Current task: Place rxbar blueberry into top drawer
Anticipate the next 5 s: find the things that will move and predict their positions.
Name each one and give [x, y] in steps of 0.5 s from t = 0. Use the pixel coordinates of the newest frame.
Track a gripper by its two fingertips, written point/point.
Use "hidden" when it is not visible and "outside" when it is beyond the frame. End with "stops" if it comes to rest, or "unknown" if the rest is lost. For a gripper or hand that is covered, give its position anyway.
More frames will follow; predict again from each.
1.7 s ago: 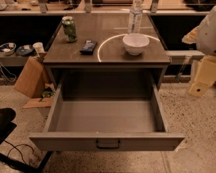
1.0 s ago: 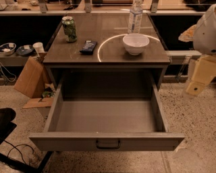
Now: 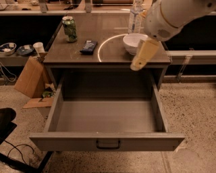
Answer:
robot gripper: [134, 69]/[139, 14] [120, 61]/[133, 12] [115, 57]/[129, 10] [110, 53]/[126, 8] [101, 44]/[117, 6] [94, 39]/[110, 8] [90, 39]/[108, 12] [87, 40]/[108, 16] [87, 41]/[111, 22] [86, 43]/[113, 28] [84, 44]/[112, 32]

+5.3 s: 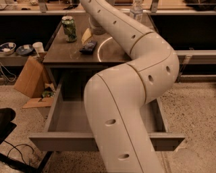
dark blue rxbar blueberry: [88, 47] [88, 47] [89, 47] [91, 47] [93, 47] [93, 44] [94, 36] [98, 35] [100, 35] [99, 35] [93, 35]
robot gripper: [83, 45]/[111, 35] [80, 48]/[108, 41] [80, 47]/[105, 42] [84, 46]/[101, 43] [87, 45]/[100, 43] [88, 42]/[100, 40] [88, 34]/[100, 32] [91, 33]/[103, 31] [92, 33]/[104, 30] [90, 33]/[102, 30] [85, 34]/[97, 29]

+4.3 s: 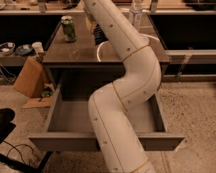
dark blue rxbar blueberry: [100, 34] [95, 35] [90, 36] [84, 38] [80, 47] [76, 56] [69, 61] [65, 67] [65, 72] [64, 75] [69, 84]
robot gripper: [92, 33]/[104, 30] [87, 34]/[98, 29] [81, 34]/[93, 29] [74, 36]/[87, 30] [70, 45]/[85, 40] [68, 54]/[83, 50] [62, 58]/[77, 56] [58, 64]/[73, 63] [58, 69]/[72, 69] [57, 72]/[71, 72] [54, 72]/[75, 74]

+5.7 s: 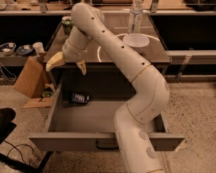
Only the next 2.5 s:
robot gripper: [48, 70]/[84, 74] [43, 66]/[84, 73] [38, 63]/[82, 68] [12, 34]/[70, 43] [21, 19]/[76, 31] [48, 10]/[93, 26]

